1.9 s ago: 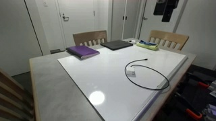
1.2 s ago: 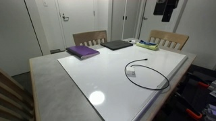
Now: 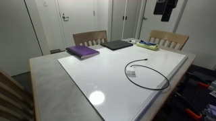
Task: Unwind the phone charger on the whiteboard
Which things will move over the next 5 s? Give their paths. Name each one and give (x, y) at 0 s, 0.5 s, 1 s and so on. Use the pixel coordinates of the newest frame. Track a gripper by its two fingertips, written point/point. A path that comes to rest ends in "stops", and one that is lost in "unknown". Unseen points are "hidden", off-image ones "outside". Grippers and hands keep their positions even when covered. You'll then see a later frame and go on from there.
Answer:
gripper: (163, 20)/(158, 13) (155, 21)/(155, 14) (148, 26)/(153, 24) (145, 28)/(152, 27) (146, 27)/(154, 29) (144, 33)/(154, 38) (141, 41)/(150, 46) (140, 40)/(149, 45) (138, 36)/(147, 42) (141, 39)/(150, 45) (141, 48)/(150, 54)

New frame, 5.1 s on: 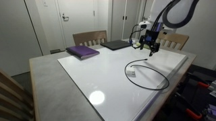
white phone charger with black cable: (144, 74) (144, 74) (144, 74) (145, 74) (145, 74) (142, 74) (139, 74) (138, 75) (138, 76) (137, 78) (136, 79)
gripper: (141, 50)/(150, 56) (142, 58)/(151, 64) (143, 58)/(152, 64) (143, 58)/(151, 64) (147, 60)/(150, 62) (140, 56)/(140, 57) (123, 53)/(123, 54) (120, 52)/(120, 52) (116, 55)/(117, 56) (112, 57)/(112, 57) (109, 57)/(110, 57)

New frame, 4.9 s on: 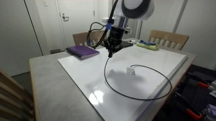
white phone charger with black cable: (136, 78) (134, 81) (131, 83) (130, 84) (128, 86) (126, 87) (124, 89) stops
gripper: (110, 57)/(111, 57) (98, 61)/(99, 61) (85, 68)/(86, 68) (85, 69)/(86, 69) (71, 78)/(72, 78) (52, 88)/(58, 87) (55, 70)/(70, 70) (71, 55)/(89, 56) (90, 51)/(108, 50) (96, 51)/(114, 50) (100, 53)/(117, 51)

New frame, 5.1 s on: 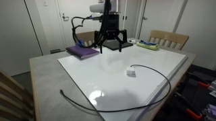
gripper: (102, 53)/(119, 52) (117, 55)/(135, 54) (124, 57)/(142, 59) (128, 61)/(144, 65) (129, 64)/(146, 68) (132, 70)/(147, 72) (122, 68)/(138, 71) (120, 67)/(135, 70) (123, 73)/(138, 75) (125, 74)/(140, 76) (128, 74)/(139, 75)

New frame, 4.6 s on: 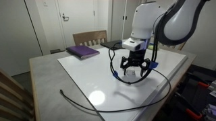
white phone charger with black cable: (124, 89) (124, 88) (124, 87) (125, 87) (128, 86) (130, 85) (131, 85) (131, 84) (132, 83) (132, 82) (133, 82)
gripper: (125, 74)/(140, 75) (129, 74)/(138, 74) (130, 67)/(138, 68) (130, 66)/(138, 67) (139, 63)/(145, 65) (146, 59)/(151, 61) (147, 58)/(151, 61) (149, 56)/(151, 59) (154, 54)/(153, 56) (161, 52)/(159, 54) (161, 52)/(159, 54)

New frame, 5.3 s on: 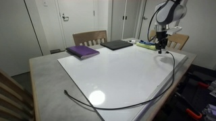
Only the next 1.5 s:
gripper: (164, 52)/(161, 54) (169, 52)/(165, 53) (168, 53)/(164, 54) (168, 50)/(161, 53)

